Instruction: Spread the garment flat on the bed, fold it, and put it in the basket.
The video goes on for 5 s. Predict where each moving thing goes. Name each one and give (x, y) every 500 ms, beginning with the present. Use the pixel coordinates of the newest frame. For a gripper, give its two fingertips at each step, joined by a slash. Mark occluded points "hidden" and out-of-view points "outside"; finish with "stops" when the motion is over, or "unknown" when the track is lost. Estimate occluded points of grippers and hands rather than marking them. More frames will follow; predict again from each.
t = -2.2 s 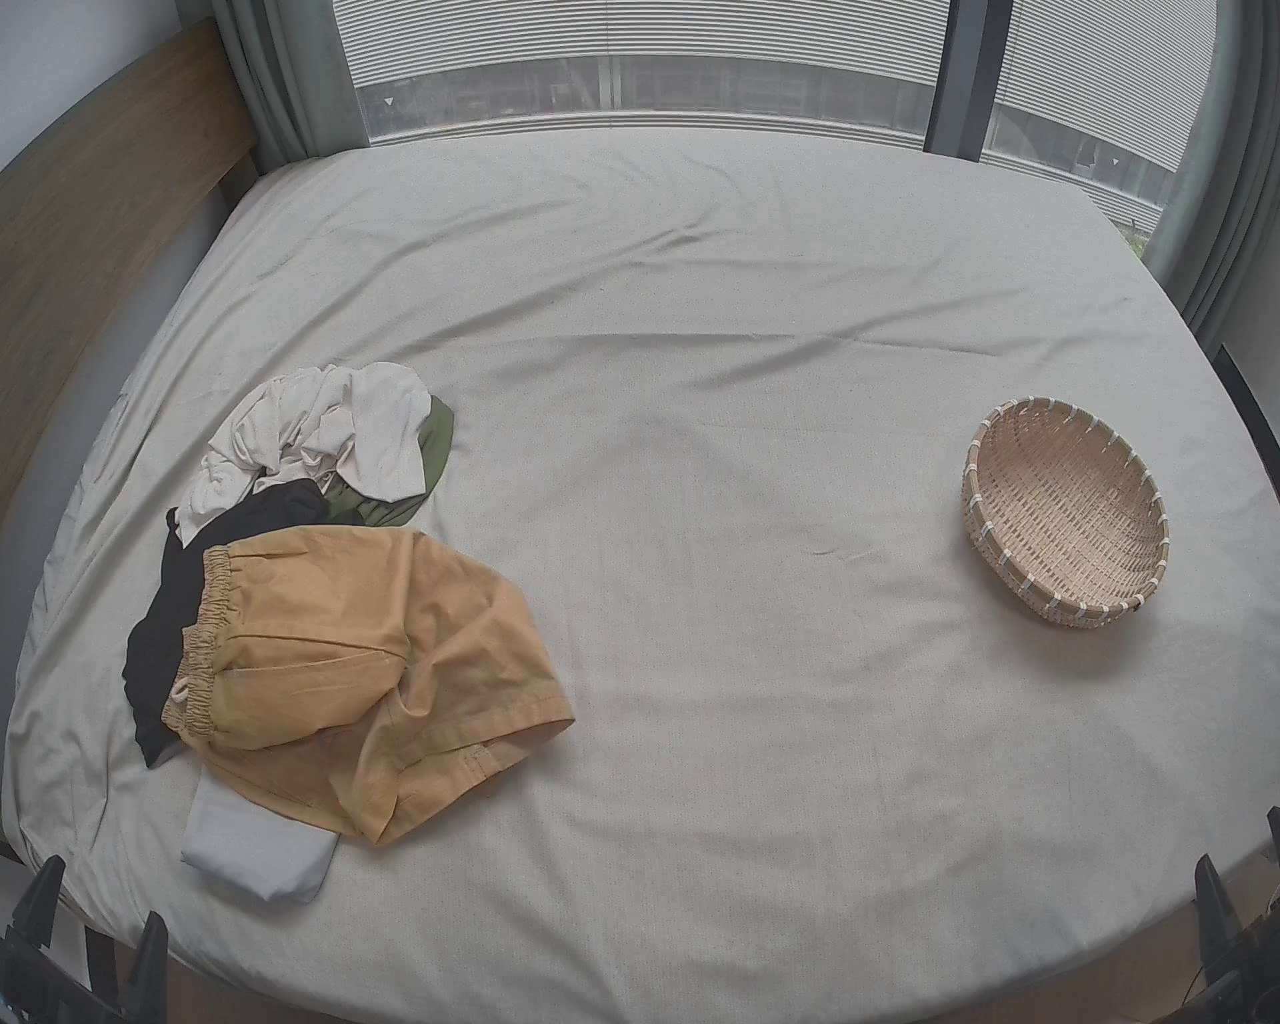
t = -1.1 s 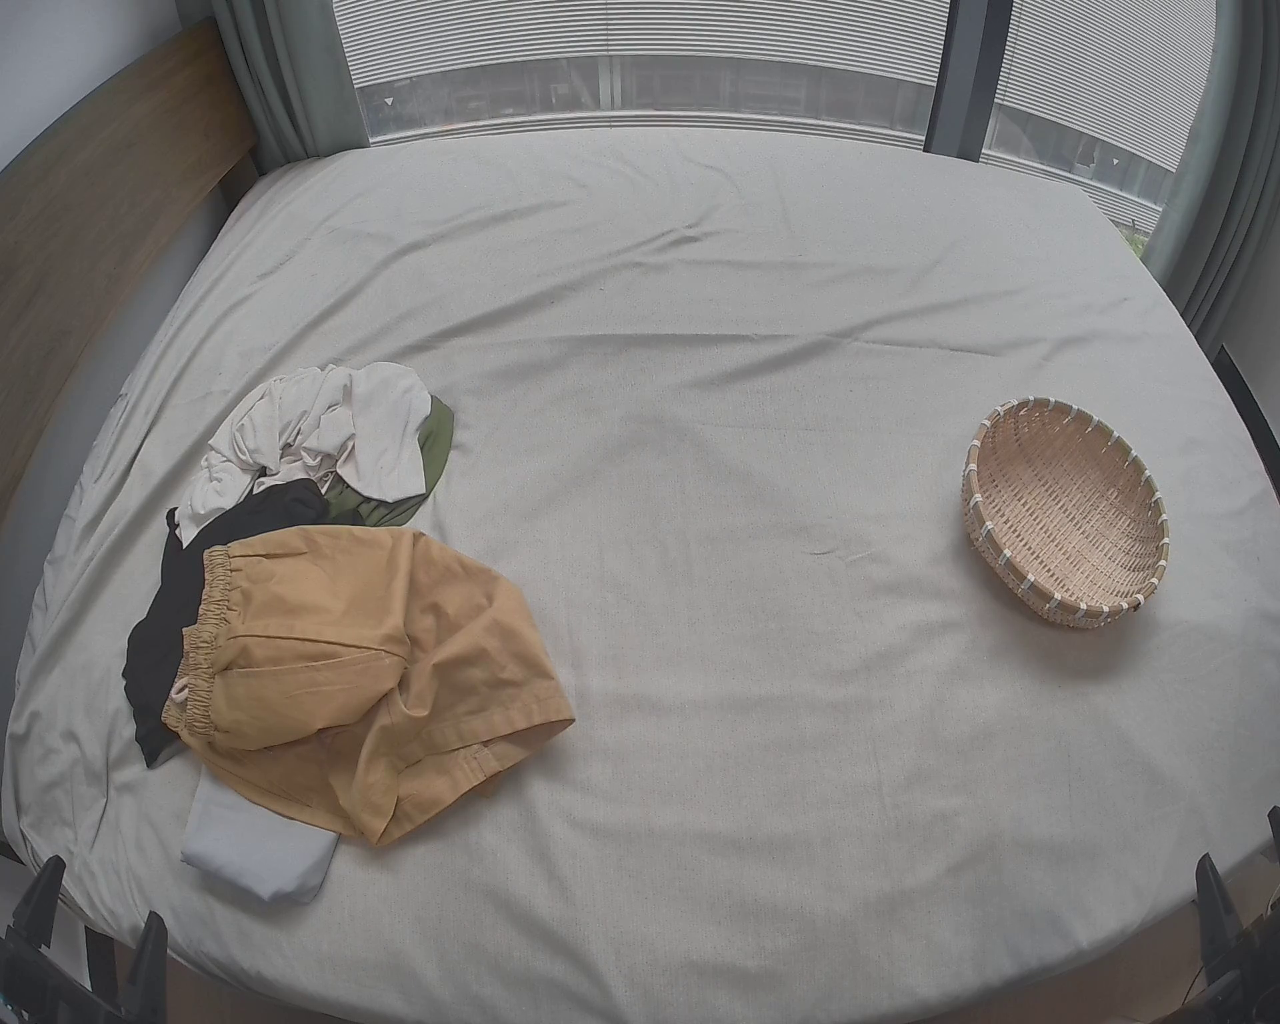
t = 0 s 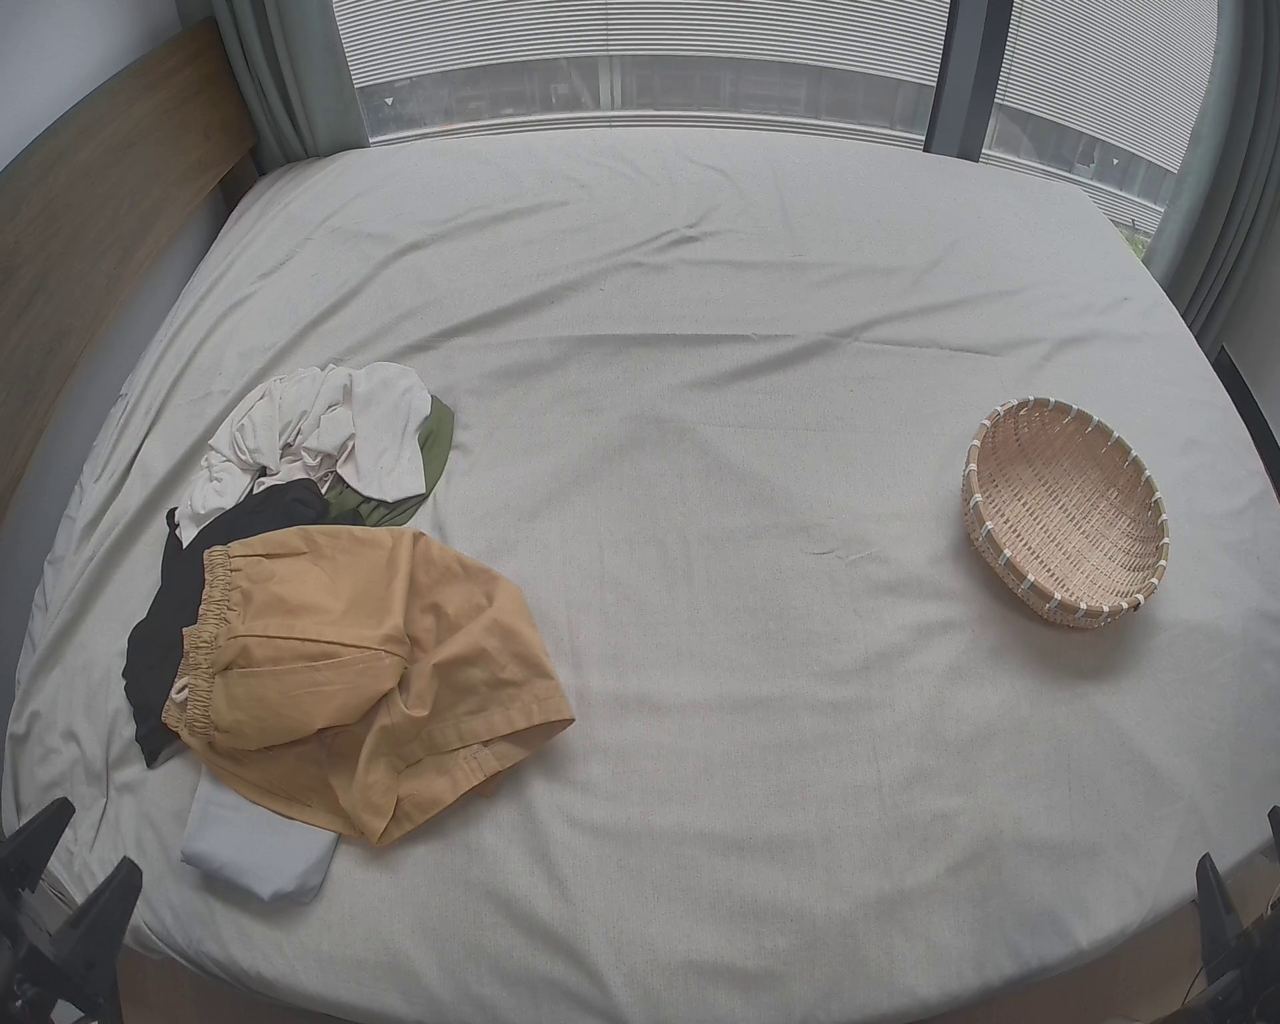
tan drawstring shorts: (364, 676) (364, 676) (364, 676) (364, 676) (364, 676) (364, 676) (364, 678) (364, 678) (364, 677) (366, 674) (394, 677)
robot's left gripper: (73, 795)/(131, 852) (124, 699)/(184, 695) (150, 681)/(198, 668) (210, 694)/(262, 686) (277, 764)/(338, 767) (334, 760)/(398, 770) (353, 789)/(420, 802) (339, 837)/(410, 849) (360, 813)/(428, 799) (399, 784)/(445, 775) (445, 768)/(450, 767)

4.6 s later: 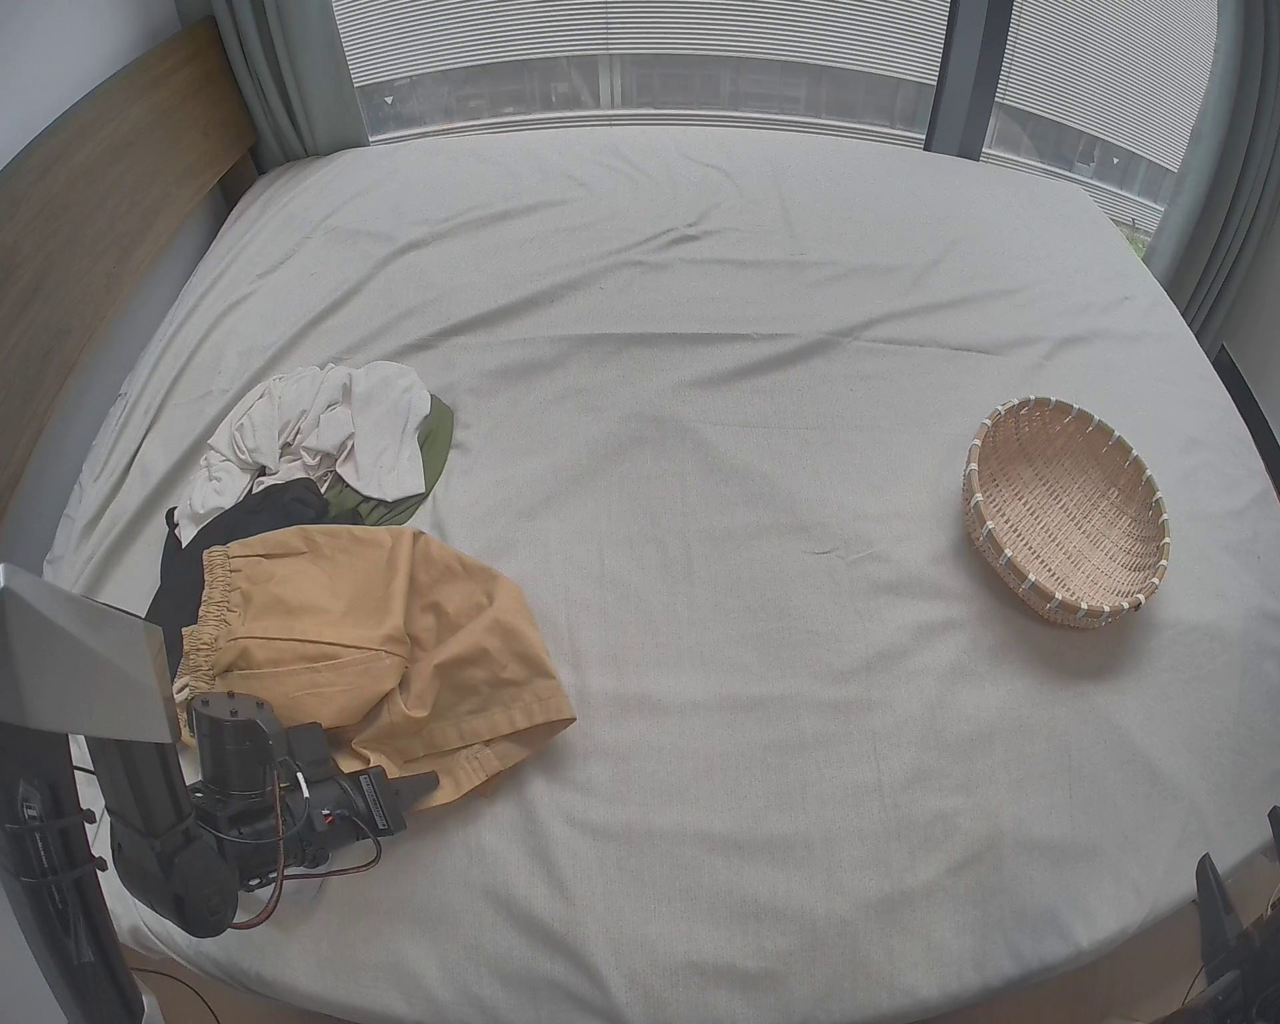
tan drawstring shorts: (366, 674) (401, 678) (437, 682) (472, 686) (543, 699) (602, 712) (611, 719) stops
robot's left gripper: (413, 782)/(432, 779) (461, 765)/(466, 764) (561, 752)/(566, 752) (670, 728)/(675, 728) (772, 700)/(778, 700) (823, 715)/(829, 715) (838, 737)/(844, 738) (799, 747)/(891, 753) (761, 814)/(856, 831) (685, 803)/(781, 818) (452, 766)/(527, 769)

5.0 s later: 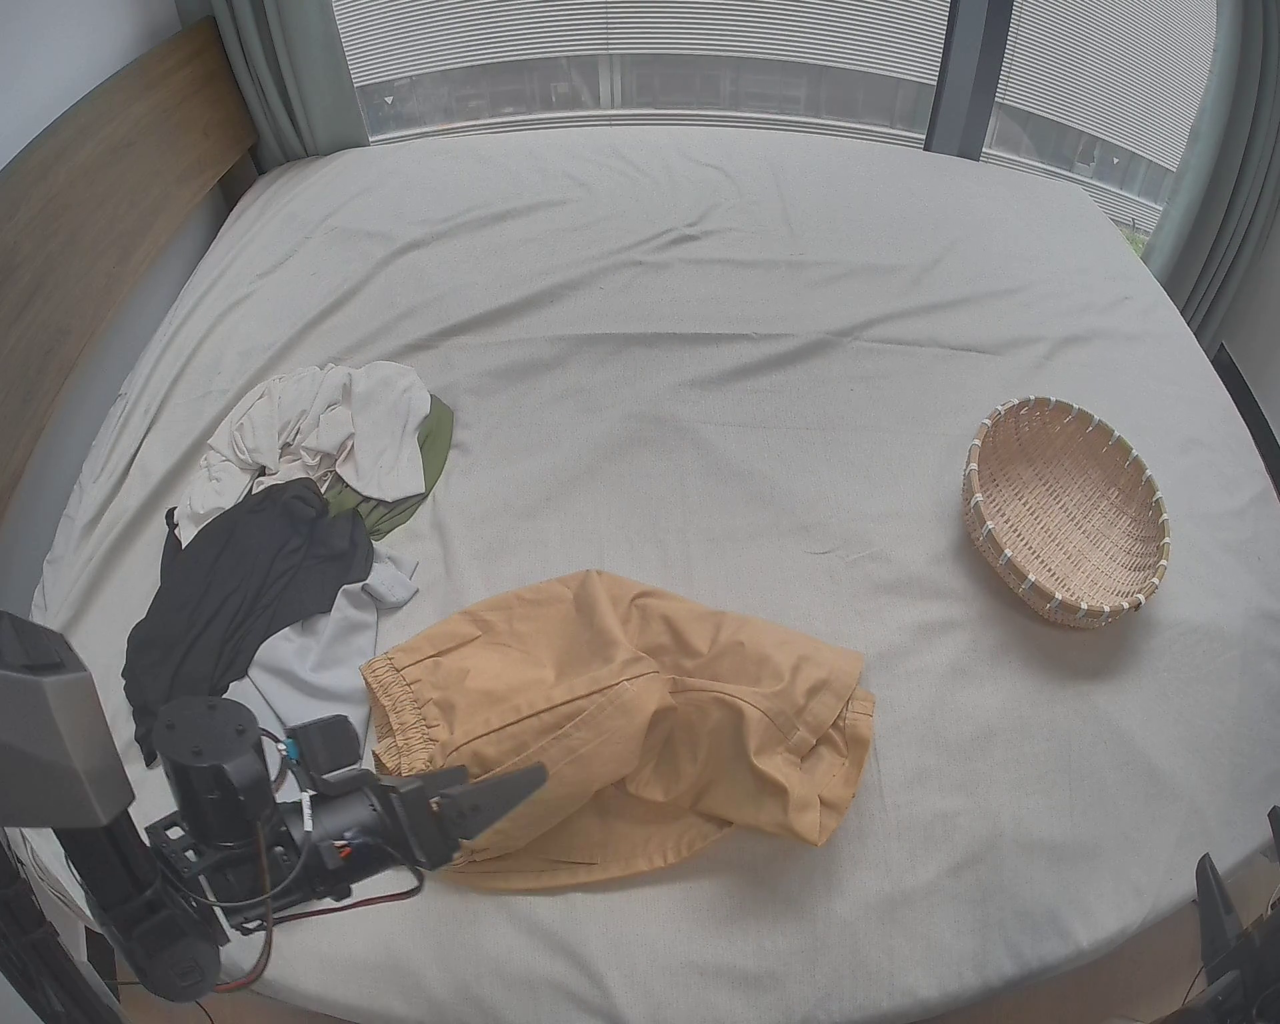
robot's left gripper: (452, 766)/(527, 769) (381, 775)/(449, 769) (413, 789)/(483, 784) (454, 756)/(522, 743) (457, 718)/(525, 706) (476, 738)/(548, 734) (476, 740)/(551, 743) (505, 733)/(509, 733) (456, 602)/(460, 601) (450, 598)/(453, 597) (464, 618)/(468, 617)
robot's right gripper: (1211, 850)/(1276, 806) (1211, 850)/(1276, 806) (1211, 850)/(1276, 806) (1211, 850)/(1276, 806) (1211, 850)/(1276, 806) (1211, 850)/(1276, 806) (1211, 850)/(1276, 806) (1211, 850)/(1276, 806) (1232, 829)/outside (1257, 782)/outside (1109, 684)/(1127, 677)

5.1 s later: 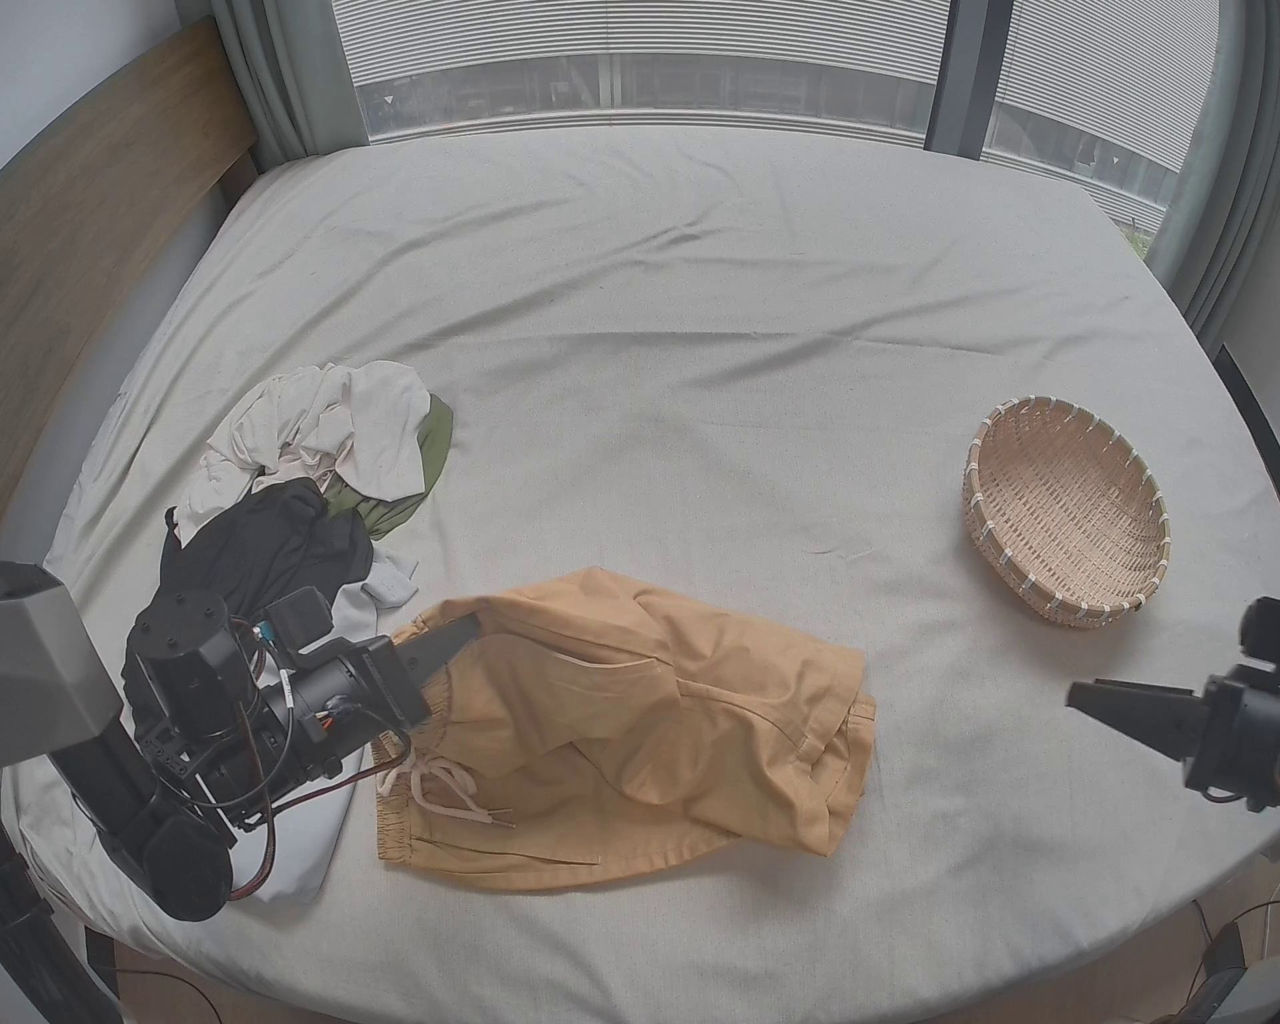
tan drawstring shorts: (610, 728) (612, 730) (612, 730) (612, 730) (612, 730) (612, 730) (612, 730) (614, 727) (616, 723) (618, 720) (670, 657)
robot's left gripper: (474, 622)/(478, 621) (504, 627)/(508, 626) (489, 625)/(493, 624) (488, 628)/(493, 628) (487, 633)/(491, 633) (485, 635)/(489, 635) (485, 640)/(489, 640) (485, 641)/(489, 641) (484, 640)/(488, 640) (483, 603)/(487, 603) (461, 516)/(465, 516)
robot's right gripper: (1058, 681)/(1084, 677) (864, 721)/(916, 726) (782, 755)/(845, 760) (747, 747)/(811, 753) (739, 681)/(799, 687) (760, 664)/(811, 680) (735, 727)/(794, 732) (725, 707)/(785, 711) (763, 713)/(766, 713) (827, 631)/(830, 632) (1001, 486)/(1002, 488)

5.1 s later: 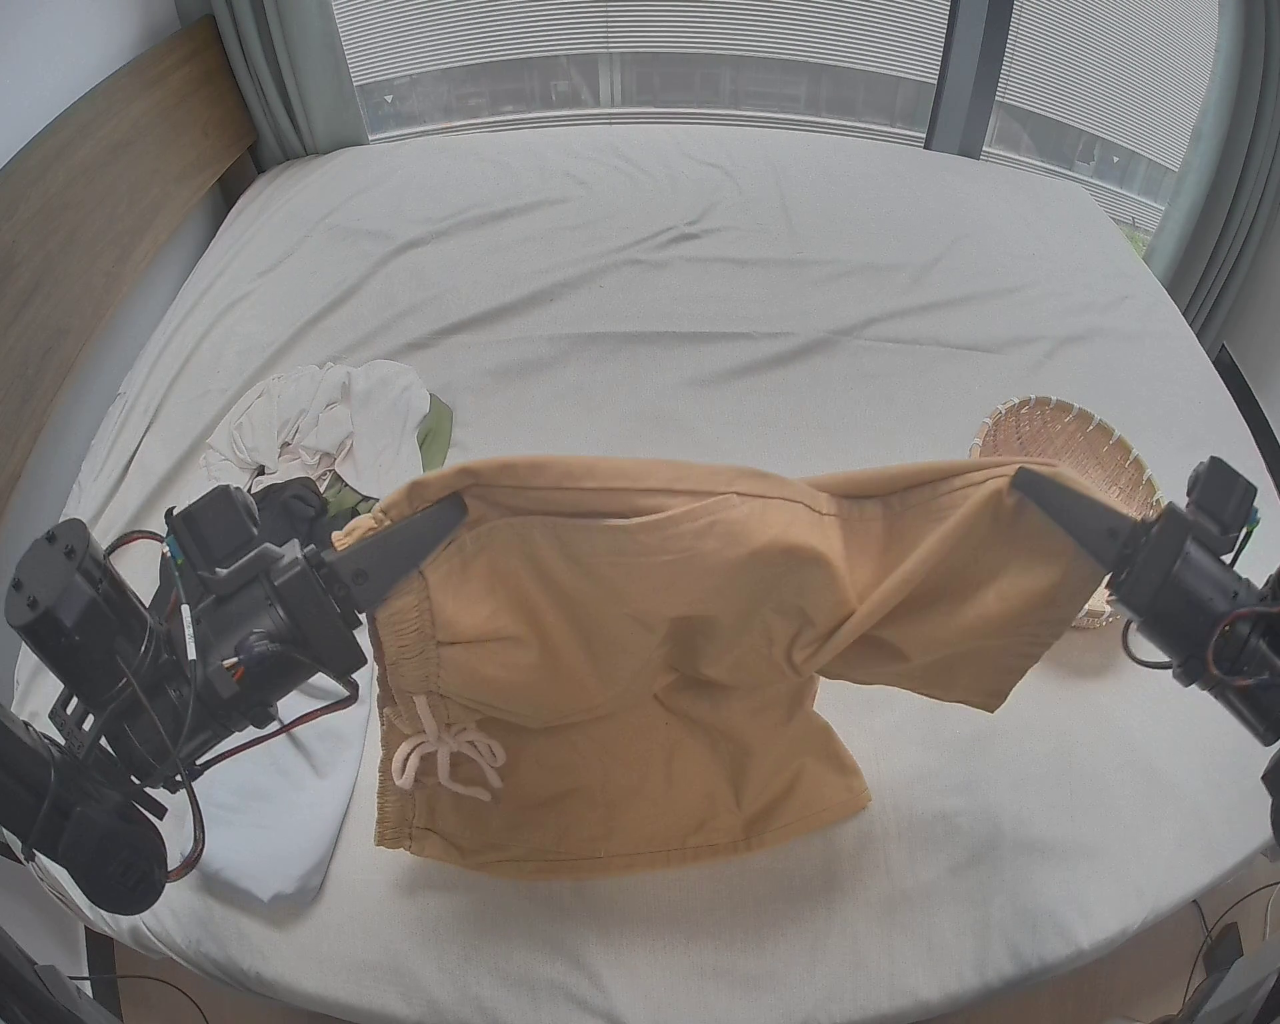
tan drawstring shorts: (680, 644) (706, 603) (705, 582) (687, 574) (671, 571) (657, 581) (644, 604) stops
robot's left gripper: (450, 495)/(453, 495) (404, 457)/(406, 457) (379, 426)/(382, 425) (386, 391)/(389, 389) (426, 384)/(429, 382) (436, 378)/(447, 371) (420, 399)/(477, 360) (396, 487)/(458, 450) (382, 598)/(441, 574) (404, 645)/(464, 644) (429, 659)/(492, 662)
robot's right gripper: (1042, 455)/(1042, 457) (1160, 398)/(1159, 401) (1143, 420)/(1143, 422) (1078, 393)/(1079, 395) (1003, 365)/(1005, 367) (966, 354)/(972, 361) (945, 353)/(985, 389) (933, 462)/(975, 485) (874, 638)/(926, 636) (834, 770)/(894, 751) (831, 788)/(863, 778)

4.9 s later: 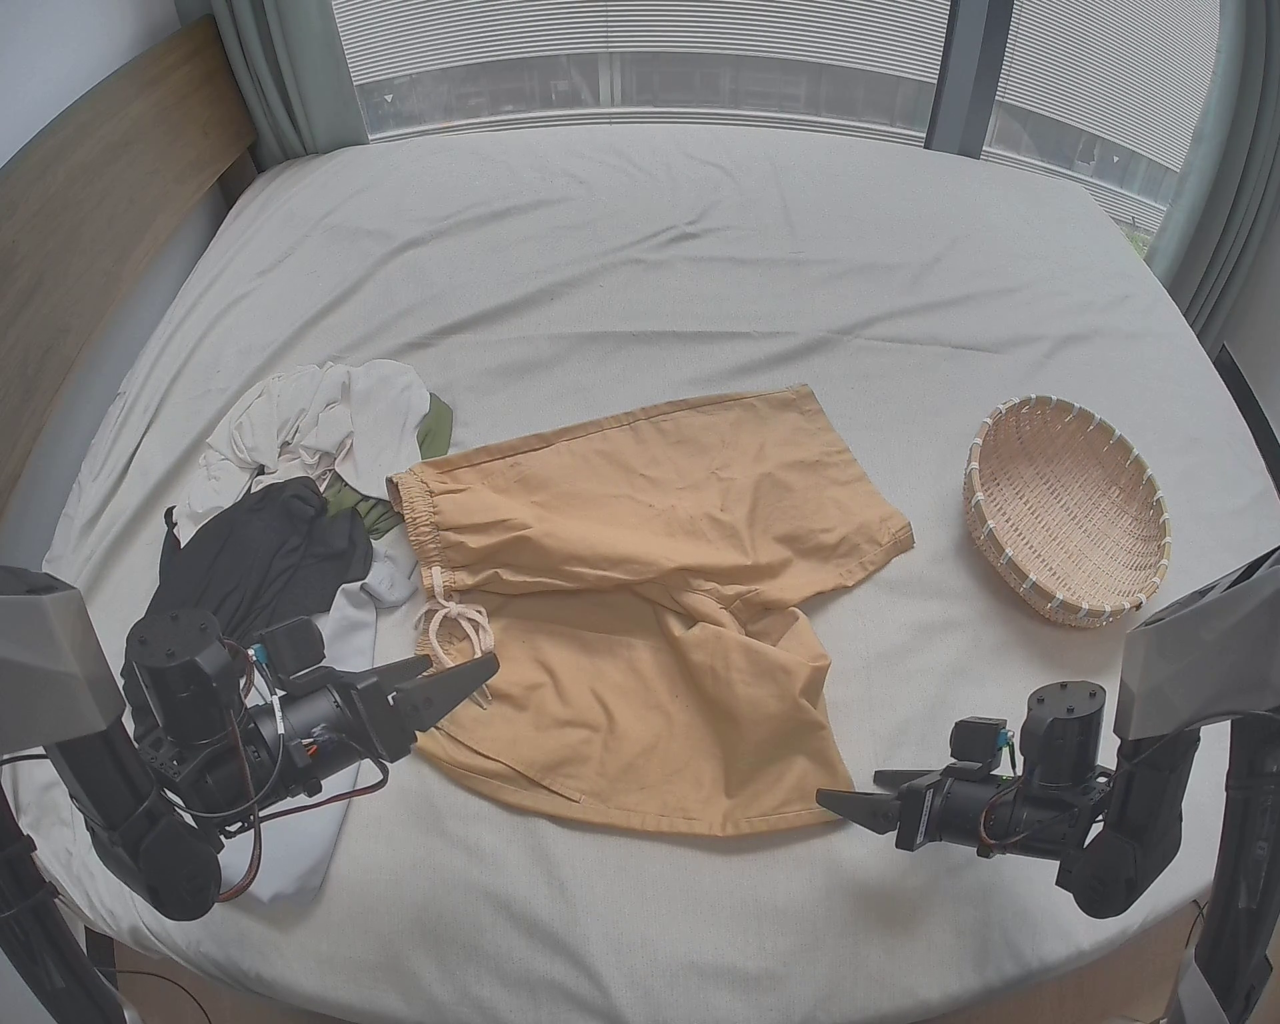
robot's left gripper: (428, 658)/(491, 661) (428, 663)/(492, 666) (427, 668)/(491, 672) (434, 676)/(499, 681) (484, 701)/(553, 715) (484, 702)/(553, 716) (482, 703)/(551, 717) (480, 704)/(549, 718) (478, 709)/(548, 722) (477, 712)/(546, 726) (475, 719)/(544, 732)
robot's right gripper: (823, 789)/(876, 772) (848, 788)/(851, 787) (879, 763)/(882, 762) (718, 713)/(721, 711) (645, 750)/(666, 738) (752, 635)/(818, 626) (837, 647)/(901, 656) (780, 684)/(843, 698) (774, 617)/(830, 643) (788, 558)/(835, 597) (803, 636)/(853, 672)

